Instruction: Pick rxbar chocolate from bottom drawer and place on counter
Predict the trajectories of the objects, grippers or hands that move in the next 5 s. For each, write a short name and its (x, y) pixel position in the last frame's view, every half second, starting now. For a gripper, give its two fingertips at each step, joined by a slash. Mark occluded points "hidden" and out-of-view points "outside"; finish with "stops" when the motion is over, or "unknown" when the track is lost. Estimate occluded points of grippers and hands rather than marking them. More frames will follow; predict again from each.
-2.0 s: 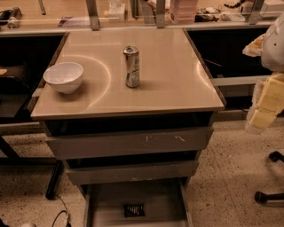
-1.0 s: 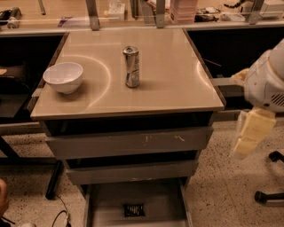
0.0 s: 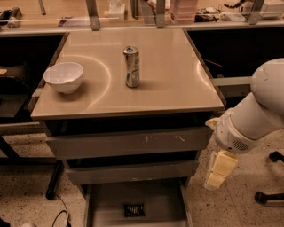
robot gripper: (209, 188)/(206, 123) (194, 206)/(195, 146) (186, 215)/(187, 158) (182, 220)/(182, 166) (178, 225)/(177, 174) (176, 225)/(175, 178) (174, 225)/(173, 181) (161, 225)/(160, 184) (155, 225)/(154, 186) (153, 225)/(151, 188) (148, 225)/(146, 190)

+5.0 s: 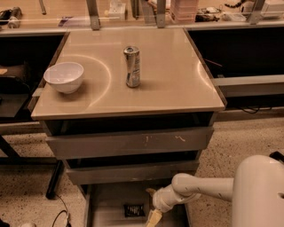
robot gripper: (148, 225)/(146, 190) (146, 225)/(145, 190) (140, 225)/(140, 190) (140, 225)/(139, 191) (140, 225)/(138, 192) (140, 225)/(138, 194) (141, 225)/(138, 195) (140, 225)/(138, 196) (135, 223)/(138, 196) (135, 221)/(138, 196) (134, 220)/(137, 197)

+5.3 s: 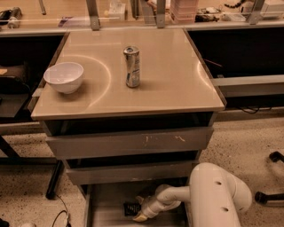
black rxbar chocolate bar: (134, 209) (134, 210) (134, 211) (136, 211) (141, 211) (146, 216) (147, 216) (148, 211) (149, 208) (147, 206) (145, 199)
robot gripper: (133, 219)/(137, 198) (134, 217)/(135, 202) (134, 217)/(134, 205) (136, 216)/(137, 204) (140, 218)/(142, 204) (145, 222)/(147, 209) (146, 223)/(149, 209) (147, 219)/(150, 204) (148, 216)/(151, 201) (145, 214)/(149, 198) (144, 207)/(147, 191)

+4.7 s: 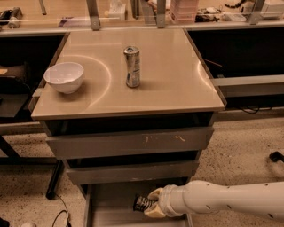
black rxbar chocolate bar: (146, 204) (145, 196) (144, 191) (145, 186) (145, 173) (145, 159) (147, 153) (157, 136) (167, 119) (174, 102) (176, 85)
robot gripper: (144, 212)/(148, 197) (143, 205)/(147, 188) (142, 201)/(146, 184) (143, 197)/(147, 179) (142, 185)/(147, 167) (142, 171)/(147, 152) (144, 165)/(149, 146) (153, 148)/(161, 128) (163, 130)/(172, 109) (171, 113)/(181, 91) (173, 94)/(184, 74)

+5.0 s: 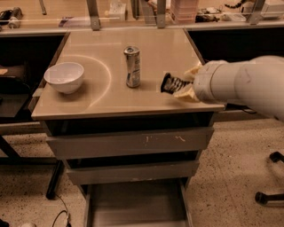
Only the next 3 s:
black rxbar chocolate bar: (176, 85) (182, 72) (182, 74) (177, 80) (171, 82) (173, 79) (174, 80)
robot gripper: (173, 94)/(184, 74) (180, 81)/(190, 63) (180, 81)/(189, 65) (176, 87)/(184, 72) (171, 89)/(180, 75) (173, 86)/(179, 75) (171, 88)/(185, 68)

